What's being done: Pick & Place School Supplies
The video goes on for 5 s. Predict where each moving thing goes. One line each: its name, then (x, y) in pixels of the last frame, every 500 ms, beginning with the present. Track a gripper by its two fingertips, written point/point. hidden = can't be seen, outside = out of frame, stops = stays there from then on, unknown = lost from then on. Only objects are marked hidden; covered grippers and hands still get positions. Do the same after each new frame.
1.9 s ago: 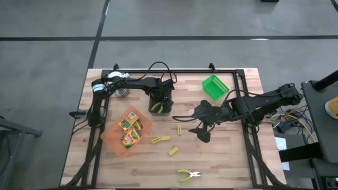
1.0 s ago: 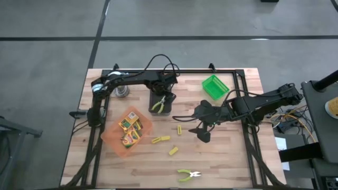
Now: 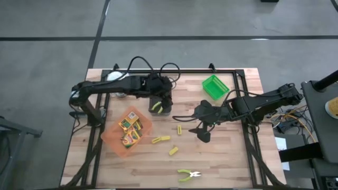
robot's left gripper: (164, 85)/(170, 95) (164, 90)/(170, 101) (164, 104)/(168, 118) (171, 135)/(173, 150) (173, 152)/(172, 167) (178, 158)/(176, 172) (185, 162)/(185, 175) (182, 161)/(182, 173) stops

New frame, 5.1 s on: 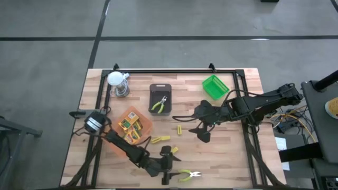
robot's left gripper: (181, 161)/(181, 173) (183, 157)/(183, 169) (182, 151)/(183, 164) (181, 153)/(182, 165) (180, 152)/(181, 165) (180, 152)/(181, 164) (179, 152)/(179, 164) stops
robot's right gripper: (189, 131)/(191, 118) (194, 134)/(195, 121) (202, 166)/(200, 151) (208, 175)/(203, 161) (202, 179)/(197, 165) (195, 182)/(193, 168) stops

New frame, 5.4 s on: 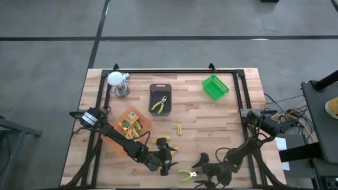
green-handled pliers: (188, 175) (188, 175) (188, 175) (188, 175) (188, 175) (188, 174) (187, 174) (186, 175) (181, 163) (169, 150) (169, 123)
robot's left gripper: (177, 150)/(178, 162) (177, 150)/(178, 161) (177, 150)/(178, 161) (177, 149)/(178, 161) (177, 149)/(178, 161) (177, 149)/(178, 161) (177, 149)/(178, 161) (177, 144)/(179, 156) (174, 132)/(177, 146) (160, 120)/(163, 134) (142, 107)/(145, 120)
robot's right gripper: (194, 182)/(192, 168) (194, 182)/(192, 168) (194, 181)/(192, 168) (194, 179)/(193, 168) (195, 176)/(193, 168) (194, 174)/(194, 170) (193, 173)/(193, 170) (191, 175)/(191, 171) (186, 167)/(187, 162) (173, 155)/(174, 151) (173, 129)/(175, 126)

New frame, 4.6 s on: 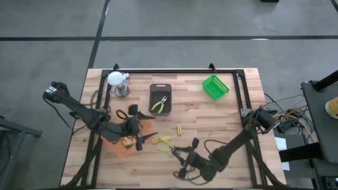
green-handled pliers: (167, 147) (168, 119) (163, 105) (161, 102) (158, 100) (159, 100) (160, 102) stops
robot's left gripper: (156, 117)/(158, 131) (140, 105)/(143, 118) (130, 94)/(136, 105) (123, 87)/(129, 99) stops
robot's right gripper: (172, 151)/(174, 147) (171, 125)/(174, 122) (166, 106)/(169, 103) (162, 99)/(165, 97) (160, 101)/(163, 99) (161, 102)/(164, 100) (165, 103)/(168, 101) stops

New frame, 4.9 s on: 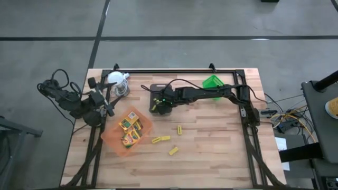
robot's right gripper: (165, 104)/(168, 102) (165, 105)/(168, 103) (165, 105)/(168, 102) (163, 94)/(166, 92) (168, 93)/(170, 91) (180, 102)/(182, 100) (181, 118)/(182, 117) (178, 124)/(180, 124) (177, 130)/(180, 129) stops

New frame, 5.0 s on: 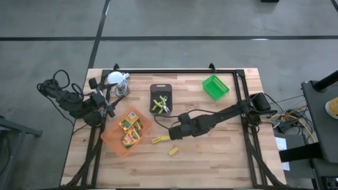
robot's right gripper: (176, 130)/(180, 129) (176, 130)/(181, 129) (177, 132)/(181, 131) (176, 132)/(181, 130) (177, 130)/(181, 129) (176, 129)/(180, 127) (172, 129)/(176, 126) (175, 133)/(179, 131) (181, 134)/(185, 131) (185, 132)/(189, 129) (183, 129)/(186, 126)

